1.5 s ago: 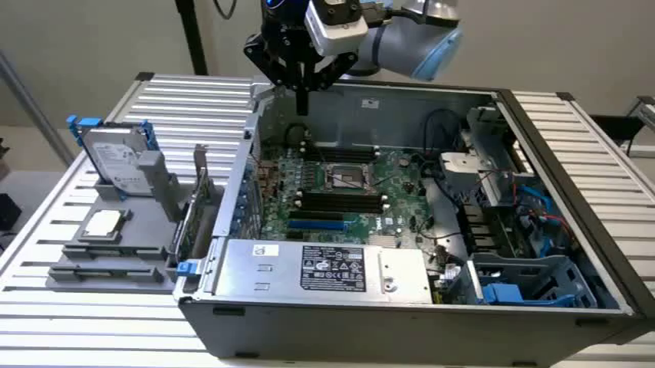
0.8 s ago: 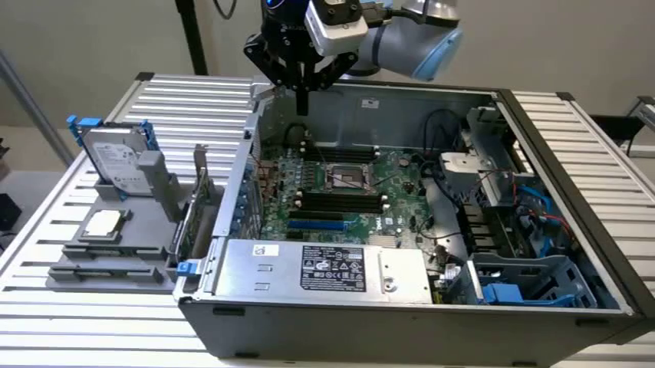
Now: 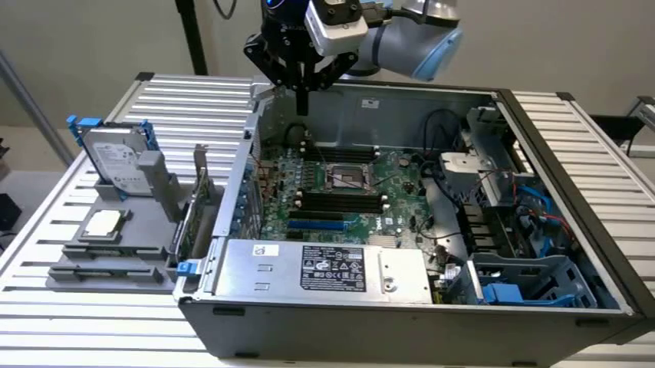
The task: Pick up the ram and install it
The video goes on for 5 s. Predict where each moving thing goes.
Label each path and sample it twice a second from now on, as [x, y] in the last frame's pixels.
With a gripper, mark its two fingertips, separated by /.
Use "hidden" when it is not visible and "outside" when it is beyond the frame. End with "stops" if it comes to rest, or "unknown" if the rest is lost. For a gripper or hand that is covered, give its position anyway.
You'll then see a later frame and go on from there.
gripper: [303, 110]/[302, 110] [300, 111]/[300, 111] [287, 115]/[286, 115] [270, 119]/[270, 119] [253, 123]/[253, 123] [234, 127]/[234, 127] [215, 131]/[215, 130] [197, 134]/[197, 134] [178, 138]/[178, 138] [159, 141]/[159, 141] [140, 145]/[139, 145]

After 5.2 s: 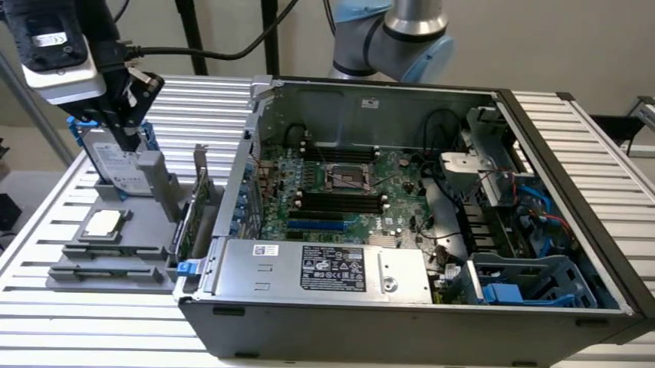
gripper: [132, 146]/[131, 146] [111, 149]/[111, 149] [95, 153]/[95, 153] [88, 160]/[88, 160] [82, 167]/[81, 167] [76, 174]/[76, 173] [71, 179]/[70, 178] stops

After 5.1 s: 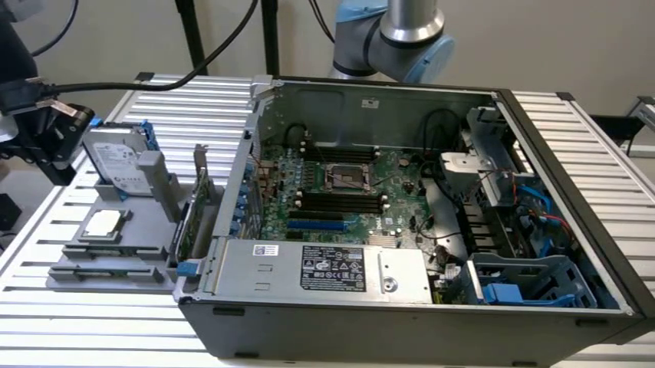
gripper: [68, 179]/[68, 179] [67, 180]/[66, 180] [64, 181]/[64, 181] [62, 182]/[61, 182] [60, 184]/[60, 184] [60, 186]/[60, 187] [61, 189]/[60, 189] [61, 191]/[61, 191] [62, 194]/[62, 194] [63, 196]/[63, 197] [64, 199]/[64, 199]

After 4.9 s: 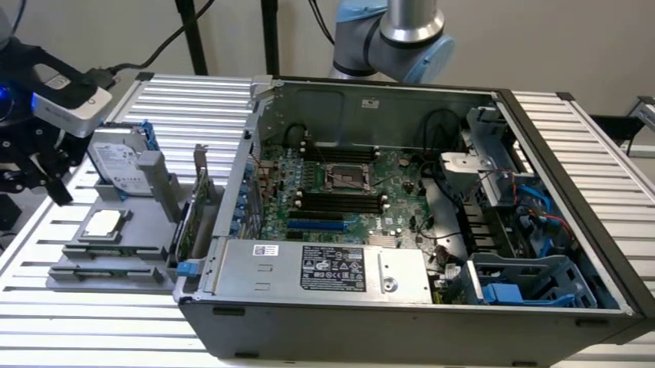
gripper: [64, 199]/[63, 199] [65, 201]/[65, 202] [67, 204]/[66, 205] [68, 207]/[68, 207] [69, 210]/[69, 210] [71, 212]/[71, 212] [74, 212]/[74, 213] [79, 211]/[79, 212] stops

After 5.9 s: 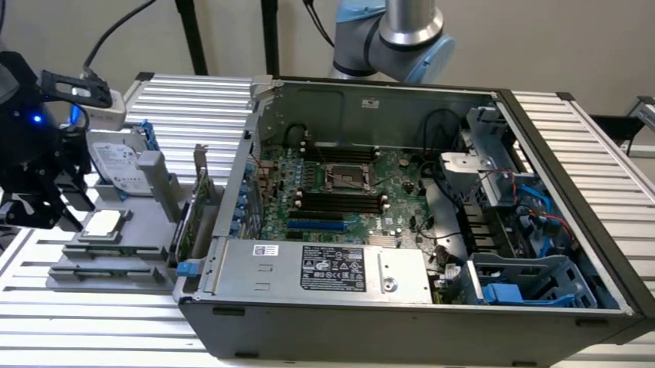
gripper: [86, 210]/[75, 228] [88, 214]/[77, 232] [90, 219]/[80, 237] [93, 224]/[83, 242] [96, 228]/[87, 246] [99, 232]/[90, 250] [102, 236]/[93, 254] [104, 241]/[95, 259] [105, 248]/[96, 266] [106, 254]/[97, 272] [108, 258]/[100, 276]

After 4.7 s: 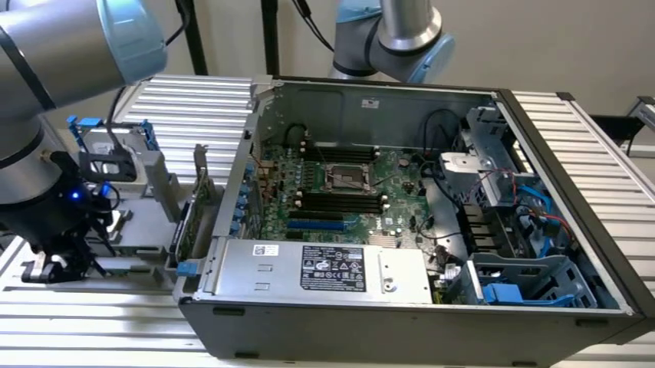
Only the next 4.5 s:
gripper: [107, 256]/[98, 274] [108, 259]/[100, 277] [109, 260]/[101, 278] [109, 260]/[102, 278] [111, 262]/[103, 279] [111, 262]/[104, 280] [112, 263]/[105, 281] [112, 264]/[106, 280] [111, 267]/[108, 276] [110, 270]/[109, 273]

